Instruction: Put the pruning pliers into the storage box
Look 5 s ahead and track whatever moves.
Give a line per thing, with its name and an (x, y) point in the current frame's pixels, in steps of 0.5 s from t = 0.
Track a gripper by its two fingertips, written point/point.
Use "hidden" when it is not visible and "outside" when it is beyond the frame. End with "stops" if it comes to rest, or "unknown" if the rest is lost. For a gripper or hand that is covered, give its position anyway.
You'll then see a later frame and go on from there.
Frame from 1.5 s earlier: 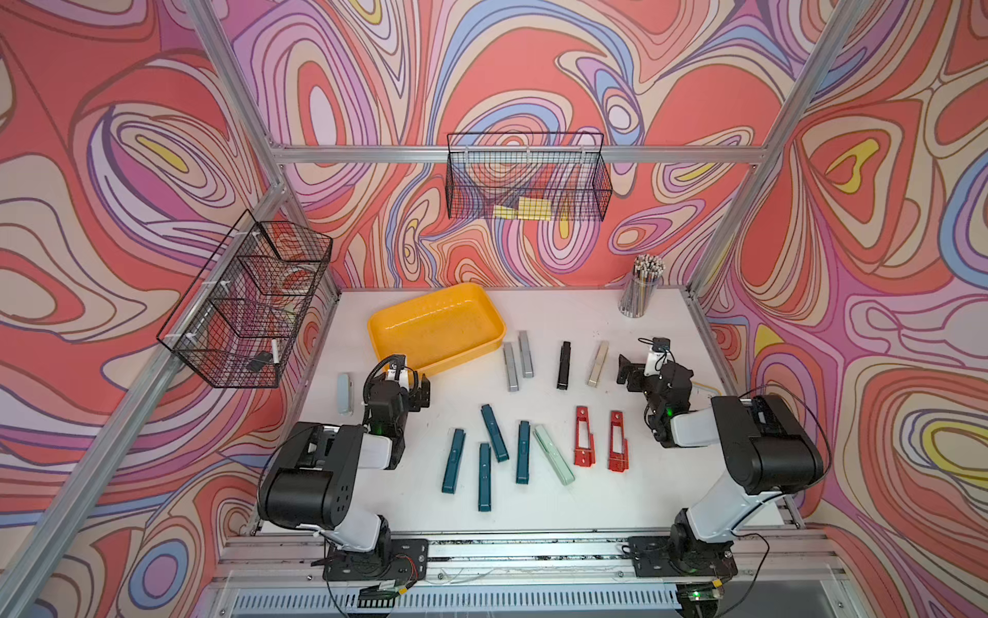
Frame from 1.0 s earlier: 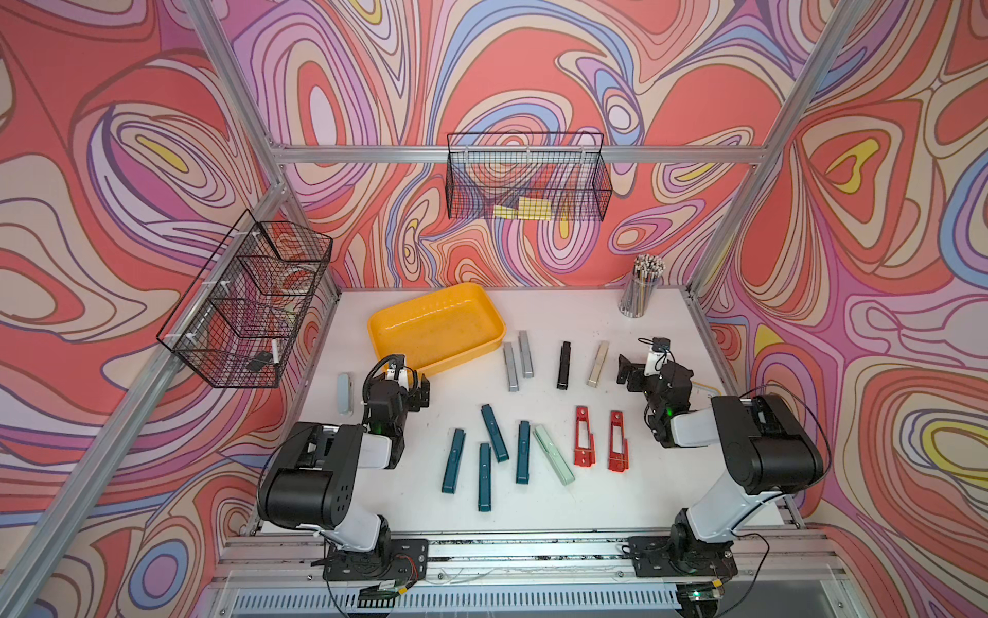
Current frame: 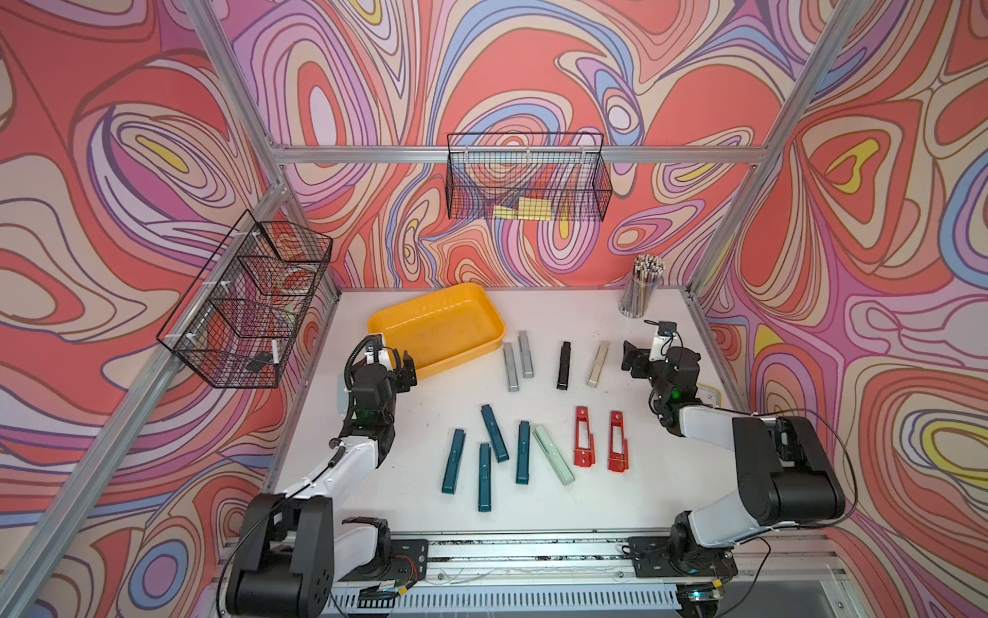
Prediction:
yellow storage box: (437, 329) (437, 329) (437, 329) (437, 329) (437, 329) (437, 330) (437, 330) (434, 328) (434, 343) (432, 358) (432, 362)
robot's left gripper: (369, 357)/(404, 352) (371, 334)/(396, 325) (368, 364)/(385, 356) (367, 364)/(378, 357) (370, 353)/(381, 346) (374, 359)/(383, 353) (379, 361)/(384, 358) (379, 361)/(381, 359) (376, 380)/(378, 378) (371, 400)/(373, 399) (371, 405)/(374, 403)
robot's right gripper: (625, 343)/(658, 345) (589, 333)/(618, 333) (548, 362)/(574, 359) (528, 370)/(553, 365) (522, 369)/(546, 364) (521, 370)/(546, 364) (519, 372)/(544, 365) (518, 372)/(543, 366) (515, 375)/(540, 368) (508, 380)/(528, 374) (502, 385)/(522, 379)

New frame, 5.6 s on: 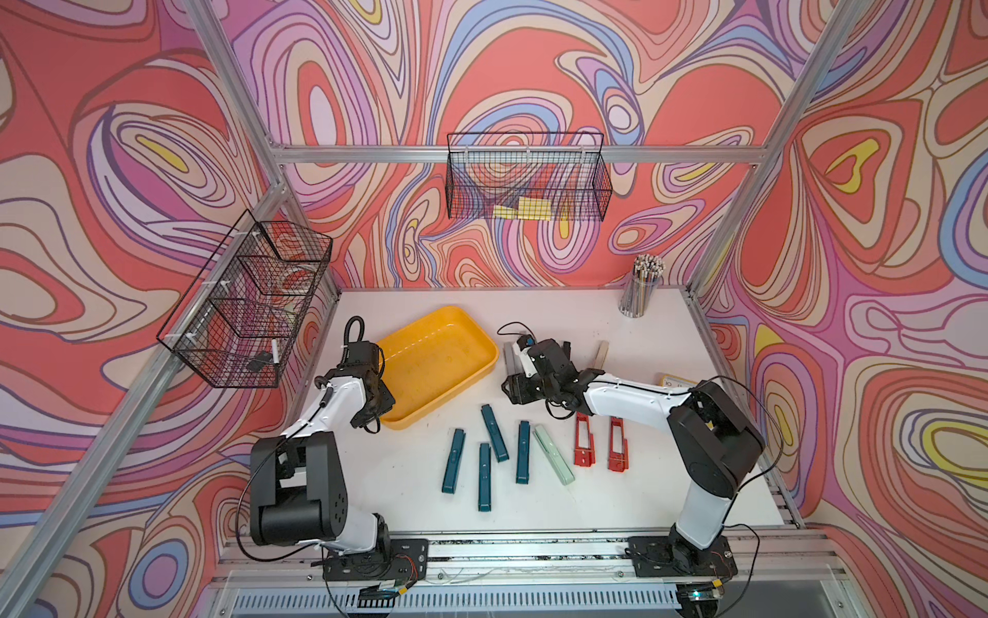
gray pruning pliers: (511, 366) (511, 366) (511, 366) (511, 366) (511, 366) (511, 366) (510, 366) (508, 366) (511, 366) (506, 352) (501, 339)
robot's left gripper: (366, 415)/(379, 406) (360, 410)/(386, 393) (357, 400)/(387, 381) (360, 401)/(391, 382) (360, 401)/(391, 382) (360, 401)/(392, 382) (359, 402)/(395, 381) (360, 404)/(396, 383) (362, 406)/(398, 384) (362, 405)/(398, 383) (347, 406)/(383, 382)
robot's right gripper: (502, 388)/(522, 382) (500, 386)/(520, 381) (500, 384)/(519, 380) (500, 383)/(519, 378) (500, 384)/(518, 379) (502, 384)/(518, 380) (504, 384)/(517, 381) (505, 383)/(514, 381) (512, 386)/(522, 383) (520, 370)/(529, 368) (509, 350)/(519, 348)

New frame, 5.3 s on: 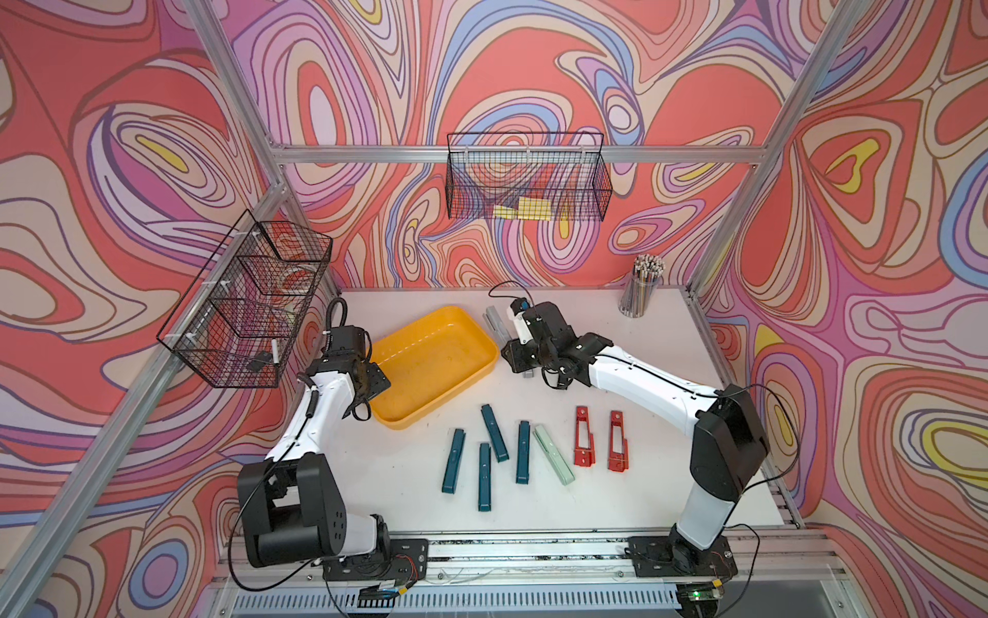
yellow storage box: (432, 366) (432, 366) (438, 360) (454, 359) (464, 360) stops
gray pruning pliers: (499, 331) (500, 338) (499, 339) (498, 340) (489, 342) (460, 343) (443, 349) (433, 359) (425, 366) stops
robot's left gripper: (349, 402)/(376, 382) (359, 396)/(375, 383) (372, 390)/(373, 389) (395, 379)/(397, 378) (397, 382)/(402, 379) (384, 382)/(410, 368) (375, 383)/(407, 364) (391, 388)/(422, 370) stops
robot's right gripper: (502, 353)/(512, 350) (503, 360)/(512, 358) (504, 363)/(514, 361) (502, 363)/(511, 361) (493, 362)/(502, 360) (465, 361)/(474, 358) (438, 372)/(447, 369) (430, 383)/(439, 381) stops

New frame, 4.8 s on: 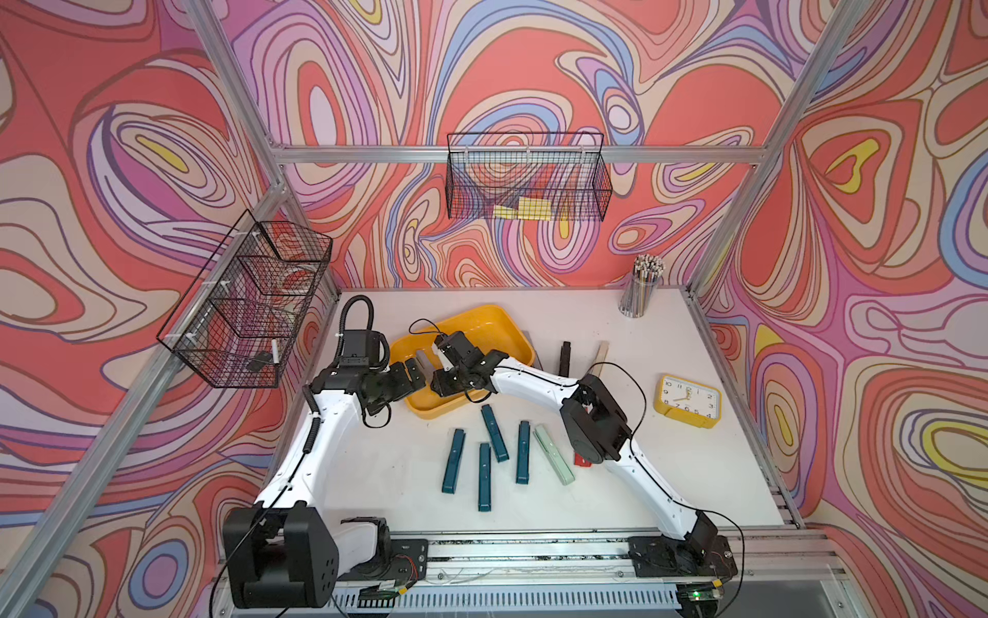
robot's left gripper: (391, 394)/(423, 376) (391, 396)/(423, 377) (391, 396)/(424, 377) (391, 393)/(419, 375) (414, 372)/(432, 358) (425, 373)/(443, 359) (426, 388)/(444, 373) (431, 391)/(445, 379) (427, 390)/(437, 382) (418, 392)/(429, 385) (416, 389)/(427, 382)
robot's right gripper: (432, 387)/(440, 385) (429, 387)/(441, 384) (429, 389)/(444, 384) (436, 387)/(454, 381) (474, 368)/(491, 363) (508, 360)/(525, 357) (529, 362)/(546, 361) stops

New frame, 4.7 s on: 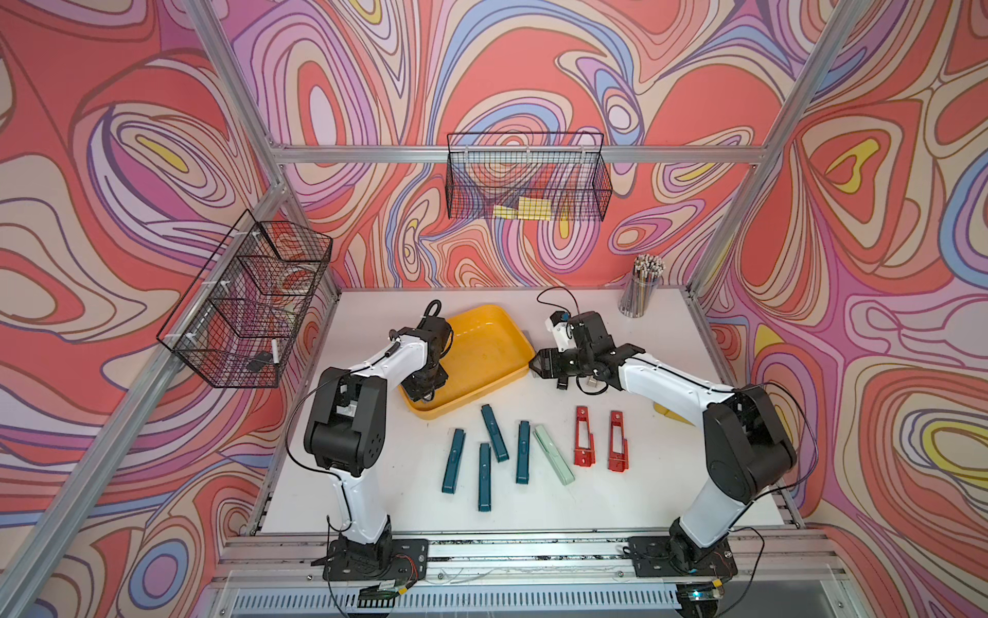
robot's left gripper: (416, 394)/(429, 385) (424, 382)/(425, 381) (432, 370)/(432, 370) (428, 371)/(428, 371) (426, 377)/(426, 377) (422, 381)/(422, 381) (429, 370)/(442, 362) (424, 361)/(456, 343) (405, 397)/(440, 378) (407, 410)/(441, 390) (404, 410)/(437, 390)

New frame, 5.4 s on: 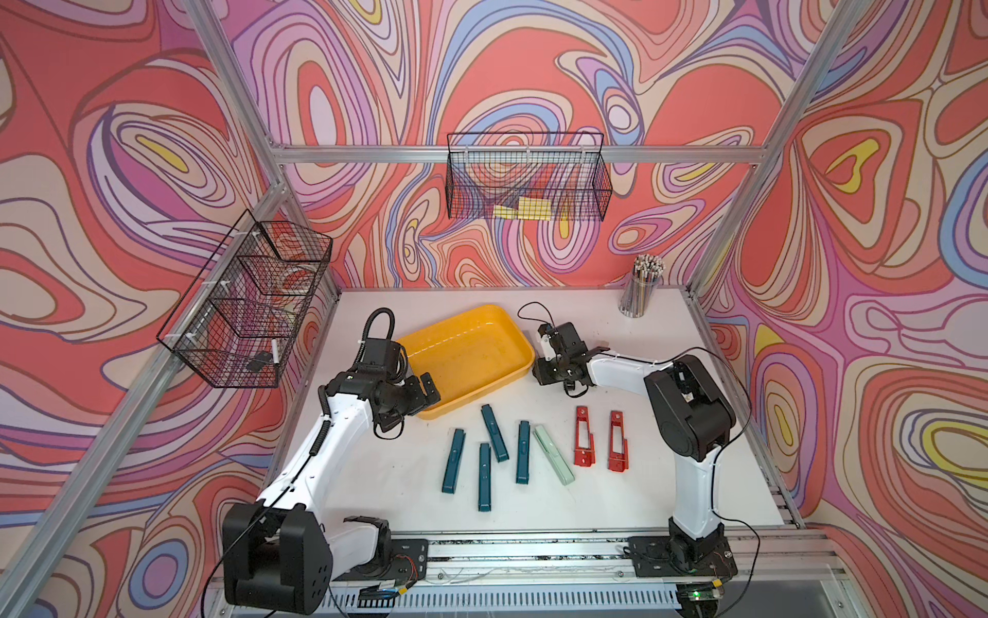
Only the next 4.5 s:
yellow storage box: (465, 360) (465, 360) (465, 360) (465, 360) (466, 357) (472, 352) (488, 349) (499, 348) stops
gray pruning pliers: (414, 386) (414, 386) (414, 386) (414, 386) (416, 384) (421, 377) (438, 370) (450, 365) stops
gray pruning pliers: (536, 354) (542, 354) (548, 350) (555, 333) (553, 332) (553, 332) (553, 332) (540, 330) (503, 323) (482, 328)
robot's left gripper: (405, 413)/(438, 393) (406, 412)/(438, 392) (394, 401)/(422, 383) (395, 389)/(413, 379) (402, 386)/(406, 383) (411, 378)/(412, 377) (432, 367)/(434, 367) (438, 362)/(440, 362) (439, 364)/(450, 360) (426, 360)/(451, 350)
robot's right gripper: (533, 373)/(543, 371) (536, 372)/(545, 370) (550, 372)/(559, 370) (558, 358)/(568, 356) (557, 359)/(567, 357) (556, 359)/(566, 358) (556, 359)/(565, 358) (546, 356)/(555, 355) (504, 344)/(513, 343) (485, 351)/(494, 349)

